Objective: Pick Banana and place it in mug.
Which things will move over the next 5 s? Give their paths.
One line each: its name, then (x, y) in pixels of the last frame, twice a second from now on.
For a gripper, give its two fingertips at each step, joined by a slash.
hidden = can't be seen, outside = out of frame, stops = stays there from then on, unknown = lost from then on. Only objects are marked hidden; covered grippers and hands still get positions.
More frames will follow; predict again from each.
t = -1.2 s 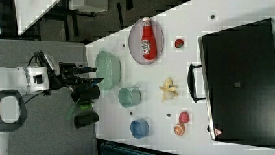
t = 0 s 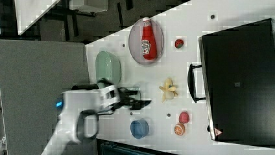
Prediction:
yellow peeled toy banana: (169, 90) (170, 90) (170, 91) (157, 89) (140, 88) (122, 86) (104, 91) (100, 96) (107, 100) (118, 98) (127, 97)
black robot gripper: (138, 92)/(151, 102) (154, 94)/(162, 100) (169, 96)/(173, 98) (159, 95)/(163, 96) (141, 93)/(146, 95) (124, 92)/(128, 93) (106, 98)/(110, 99) (102, 102)/(106, 103) (107, 103)/(111, 105) (114, 99)/(119, 103) (117, 95)/(125, 103)

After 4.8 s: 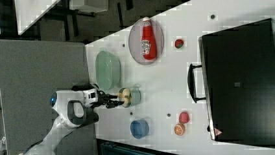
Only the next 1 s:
black robot gripper: (118, 97)/(124, 103) (113, 94)/(121, 102) (94, 92)/(104, 101)

